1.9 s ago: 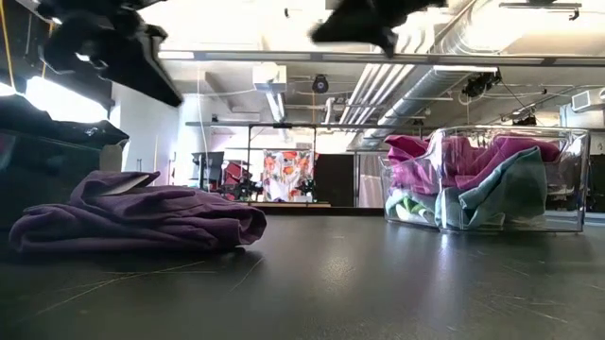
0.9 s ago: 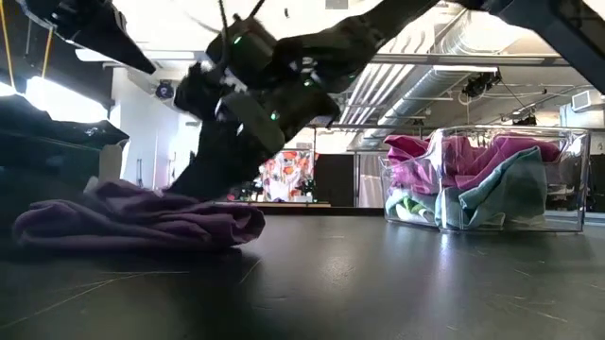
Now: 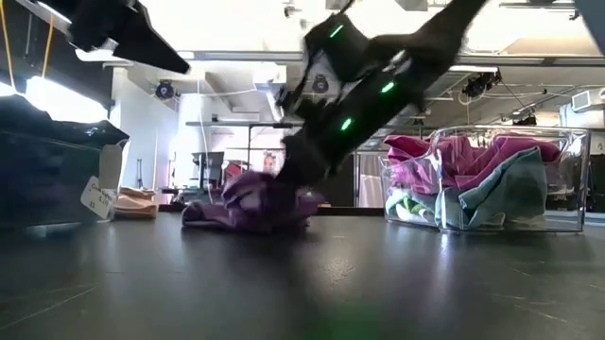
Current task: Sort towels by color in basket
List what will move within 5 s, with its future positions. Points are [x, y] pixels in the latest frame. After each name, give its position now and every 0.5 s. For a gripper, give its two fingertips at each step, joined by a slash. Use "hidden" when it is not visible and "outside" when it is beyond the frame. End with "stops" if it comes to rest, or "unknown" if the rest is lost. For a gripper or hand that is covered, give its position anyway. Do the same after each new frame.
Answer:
purple towel: [253, 205] [256, 202] [259, 199] [259, 196] [251, 195] [247, 195] [246, 195] [219, 170] [155, 40] [38, 47] [28, 121]
left gripper: [185, 73]/[190, 67] [214, 117]/[224, 109] [242, 161]/[258, 151] [265, 198]/[284, 187] [268, 204]/[278, 196] [266, 206]/[273, 200] [263, 206]/[269, 199] [229, 183]/[236, 178] [156, 33]/[165, 28] [28, 42]/[38, 38] [24, 118]/[36, 113]
right gripper: [267, 194]/[273, 197] [268, 185]/[274, 189] [269, 176]/[275, 181] [269, 166]/[275, 171] [264, 153]/[268, 159] [263, 140]/[269, 147] [266, 126]/[275, 135] [299, 61]/[305, 76] [301, 66]/[307, 82] stops

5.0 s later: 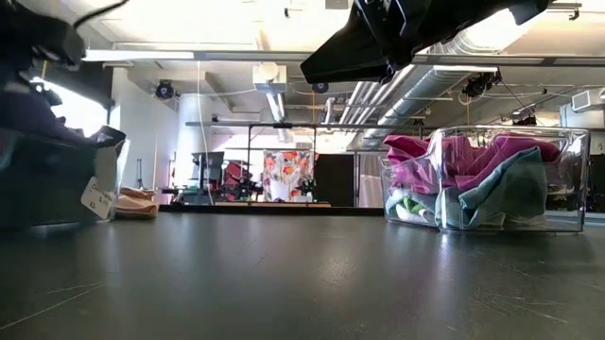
purple towel: [28, 121] [33, 86] [38, 52] [43, 52] [28, 104] [26, 116] [24, 127] [24, 125] stops
peach towel: [130, 203] [130, 203] [130, 203] [130, 203] [130, 203] [130, 203] [130, 203] [130, 203] [130, 203] [136, 203] [145, 202]
left gripper: [24, 118]/[36, 113] [25, 79]/[36, 75] [26, 40]/[36, 36] [33, 33]/[43, 28] [19, 26]/[62, 38] [40, 79]/[71, 85] [61, 132]/[80, 132] [98, 142]/[111, 142] [134, 152]/[141, 152] [151, 167]/[156, 167] [154, 185]/[161, 185]
right gripper: [301, 66]/[307, 82] [301, 67]/[308, 83] [302, 68]/[308, 84] [301, 83]/[308, 97] [288, 95]/[296, 108] [285, 89]/[293, 102] [283, 82]/[290, 96] [283, 82]/[290, 96] [283, 82]/[289, 96] [283, 84]/[289, 97] [283, 87]/[289, 100]

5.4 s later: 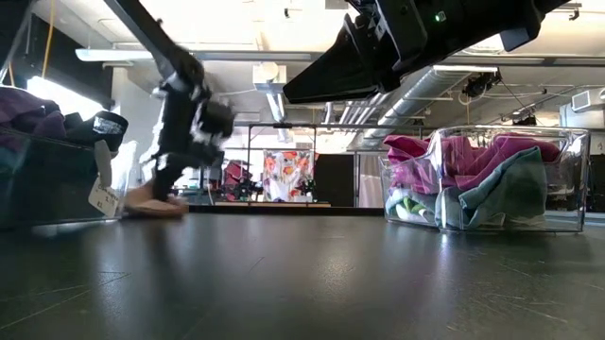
peach towel: [152, 202] [187, 168] [221, 134] [246, 97] [239, 103] [270, 115] [358, 136] [446, 156] [464, 160] stops
left gripper: [157, 200]/[164, 199] [185, 158]/[192, 155] [213, 117]/[219, 111] [229, 68]/[234, 60] [215, 57]/[229, 43] [208, 54]/[224, 37] [213, 63]/[223, 49] [218, 71]/[221, 62] [220, 80]/[222, 72] [221, 89]/[223, 83] [221, 97]/[224, 91]
right gripper: [283, 90]/[289, 103] [267, 69]/[277, 82] [251, 48]/[265, 60] [233, 25]/[265, 40] [249, 66]/[264, 76] [291, 103]/[297, 110] [372, 135]/[381, 139] [454, 167]/[465, 168] [464, 170]/[481, 172] [456, 166]/[479, 170] [444, 156]/[471, 161]

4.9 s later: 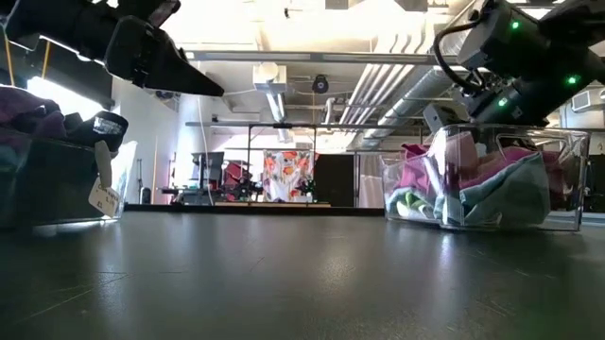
peach towel: [465, 159] [460, 155] [475, 157] [503, 161] [539, 151] [574, 142] [588, 138] stops
clear basket of bright towels: [485, 179] [484, 180] [497, 181] [519, 181] [538, 181] [558, 181] [565, 181] stops
left gripper: [221, 96]/[224, 91] [222, 98]/[225, 92] [222, 98]/[225, 93] [223, 96]/[226, 90] [226, 83]/[229, 76] [229, 71]/[232, 61] [213, 25]/[213, 9] [170, 21]/[172, 10] [126, 16]/[130, 11] [128, 17]/[126, 6] [130, 18]/[121, 1]
right gripper: [450, 162]/[478, 168] [420, 129]/[440, 134] [435, 142]/[451, 146] [469, 171]/[485, 174] [466, 140]/[480, 145] [463, 110]/[475, 117] [423, 82]/[430, 94] [442, 48]/[442, 63] [460, 15]/[454, 32] [475, 37]/[466, 54] [490, 59]/[478, 76]

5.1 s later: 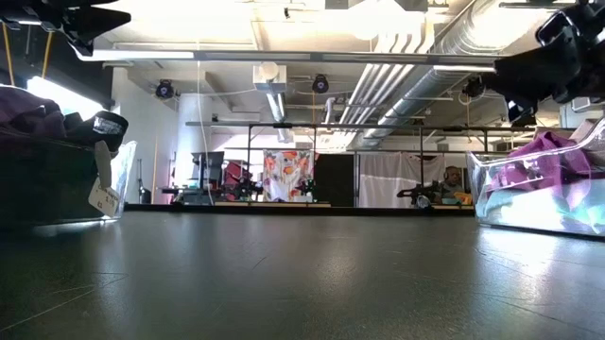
left gripper: [130, 18]/[120, 0] [141, 35]/[130, 15] [147, 50]/[132, 32] [150, 62]/[135, 47] [148, 71]/[138, 60] [146, 80]/[142, 72] [145, 86]/[144, 79] stops

